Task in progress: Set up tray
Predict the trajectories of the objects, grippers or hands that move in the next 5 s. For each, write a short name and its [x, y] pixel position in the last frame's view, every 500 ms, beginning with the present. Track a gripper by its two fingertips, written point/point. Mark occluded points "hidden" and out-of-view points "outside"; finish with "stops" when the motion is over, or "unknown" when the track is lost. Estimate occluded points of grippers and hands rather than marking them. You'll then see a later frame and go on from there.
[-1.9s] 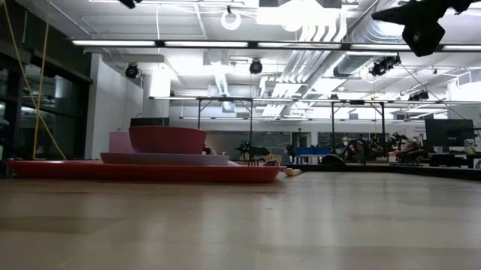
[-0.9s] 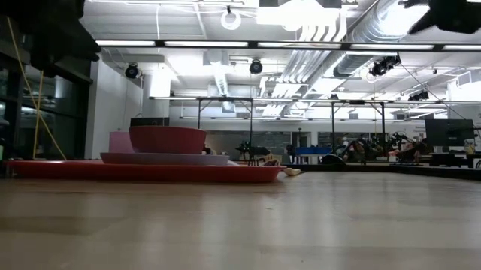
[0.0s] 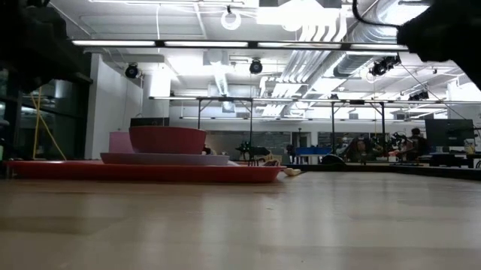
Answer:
metal spoon: hidden hidden hidden hidden hidden hidden hidden [448, 175] [379, 142] [315, 128] [257, 121]
robot's right gripper: outside outside outside outside outside outside outside outside [372, 147]/[372, 147] [308, 115]/[308, 115] [257, 117]/[257, 117]

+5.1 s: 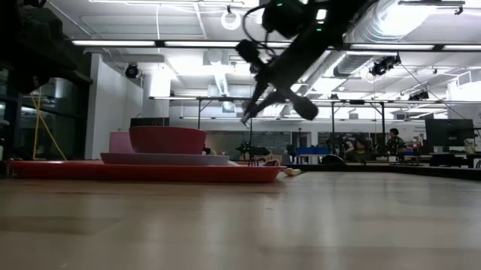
metal spoon: [245, 119] [242, 122] [235, 143] [237, 152] [234, 160] stops
red bowl: [168, 141] [168, 141] [168, 141] [168, 141] [168, 141] [166, 141] [166, 141] [165, 141] [162, 141] stops
lavender plate: [165, 159] [165, 159] [165, 159] [165, 159] [165, 159] [163, 159] [163, 159] [162, 159] [159, 159] stops
robot's right gripper: [246, 114]/[246, 114] [240, 123]/[240, 123] [233, 139]/[233, 139] [236, 146]/[236, 146] [232, 155]/[232, 155] [231, 163]/[231, 163] [230, 162]/[230, 162] [230, 162]/[231, 162] [221, 154]/[230, 161] [222, 148]/[230, 155] [256, 118]/[265, 123]

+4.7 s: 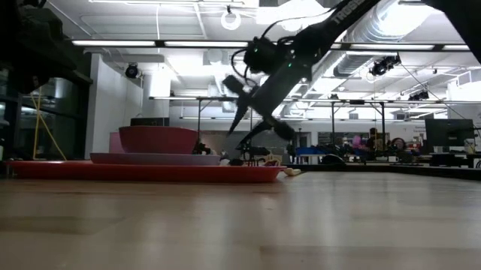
beige utensil: [292, 172] [292, 172] [292, 172] [292, 172] [292, 172] [293, 172] [297, 172] [300, 172] [305, 168] [309, 160] [286, 144]
robot's right gripper: [227, 135]/[235, 142] [279, 114]/[288, 118] [292, 122]/[301, 124] [293, 143]/[303, 144] [289, 161]/[299, 162] [290, 175]/[300, 176] [294, 176]/[302, 177] [300, 176]/[301, 177] [303, 174]/[304, 174] [304, 164]/[305, 164] [287, 142]/[287, 143]

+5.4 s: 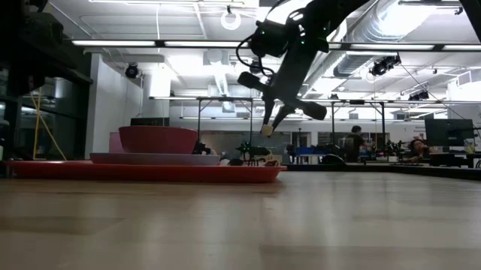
beige utensil: [267, 130] [268, 132] [268, 140] [268, 150] [268, 159] [269, 163] stops
robot's left gripper: [74, 71]/[75, 60] [74, 71]/[75, 60] [74, 71]/[75, 60] [85, 63]/[85, 54] [92, 57]/[92, 48] [94, 58]/[92, 46] [91, 56]/[88, 44] stops
robot's right gripper: [263, 133]/[263, 133] [264, 133]/[264, 133] [263, 148]/[264, 149] [262, 158]/[263, 159] [264, 160]/[265, 160] [263, 168]/[264, 168] [266, 169]/[267, 169] [262, 168]/[267, 170] [258, 166]/[267, 169] [258, 152]/[266, 155] [268, 117]/[275, 118]

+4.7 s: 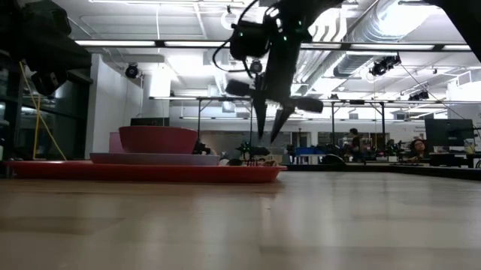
robot's left gripper: [89, 58]/[86, 46] [88, 59]/[85, 46] [87, 59]/[85, 45] [86, 35]/[79, 21] [79, 13]/outside outside outside [74, 15]/outside [76, 20]/[61, 5] [81, 24]/[66, 10] [82, 32]/[68, 19]
robot's right gripper: [260, 141]/[268, 142] [273, 104]/[280, 104] [295, 98]/[301, 97] [298, 71]/[303, 70] [311, 36]/[316, 35] [332, 14]/[337, 14] [348, 39]/[353, 41] [372, 65]/[376, 69] [376, 71]/[378, 76] [375, 76]/[375, 82] [377, 80]/[377, 86]

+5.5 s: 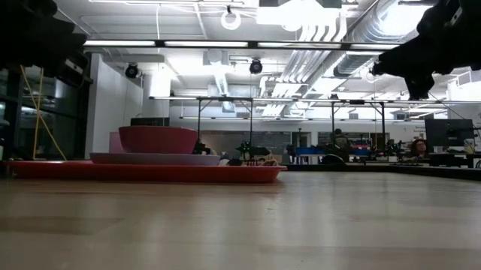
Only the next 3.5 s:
robot's right gripper: [378, 57]/[376, 64] [376, 73]/[374, 79] stops

